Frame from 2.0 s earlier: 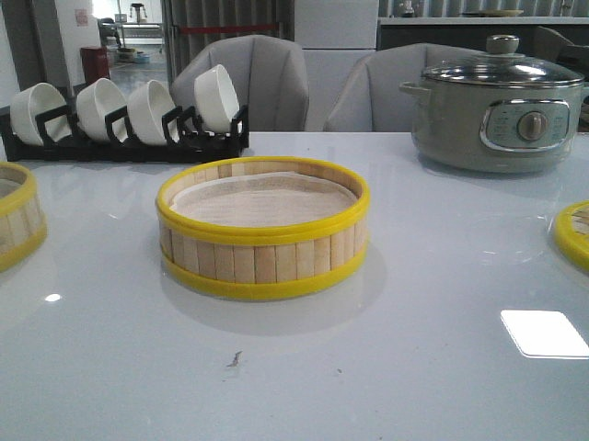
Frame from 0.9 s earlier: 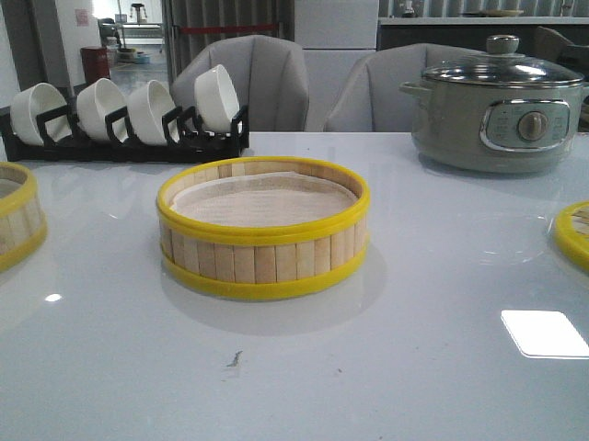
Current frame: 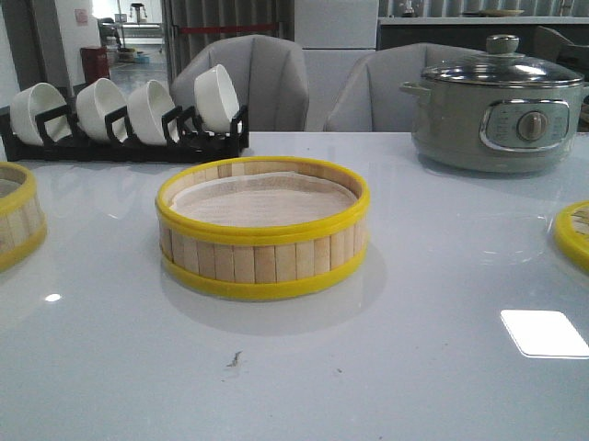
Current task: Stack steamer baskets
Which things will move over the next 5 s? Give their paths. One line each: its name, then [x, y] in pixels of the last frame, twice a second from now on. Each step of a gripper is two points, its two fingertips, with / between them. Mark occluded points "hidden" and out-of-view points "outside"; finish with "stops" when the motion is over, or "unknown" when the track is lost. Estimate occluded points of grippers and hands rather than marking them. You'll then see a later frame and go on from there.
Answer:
yellow-rimmed bamboo steamer basket: [0, 220] [0, 220] [0, 216] [26, 179] [125, 147] [251, 170] [257, 173] stops
left gripper: outside [30, 195]/[0, 186] [34, 225]/[10, 215] [81, 168]/[64, 163] [227, 128]/[209, 123] [362, 163]/[343, 157] [369, 176]/[349, 168] [371, 175]/[347, 166] [374, 162]/[341, 153] outside outside

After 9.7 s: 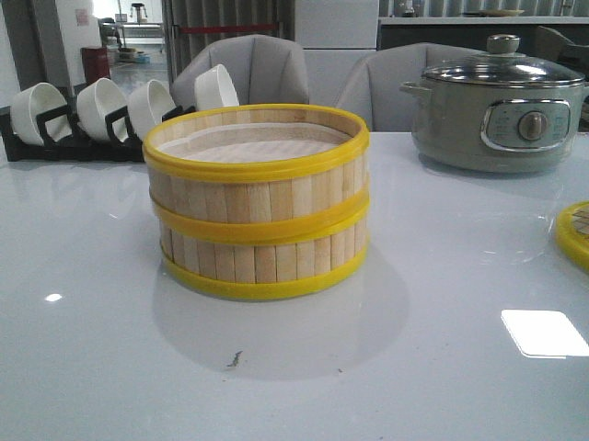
yellow-rimmed woven steamer lid: [587, 237] [587, 235] [570, 180] [510, 115] [327, 59] [256, 124] [257, 131] stops
right gripper: outside outside outside [554, 100]/[583, 97] outside [247, 84]/[273, 79] [247, 92]/[272, 87] [240, 92]/[275, 86] outside outside outside

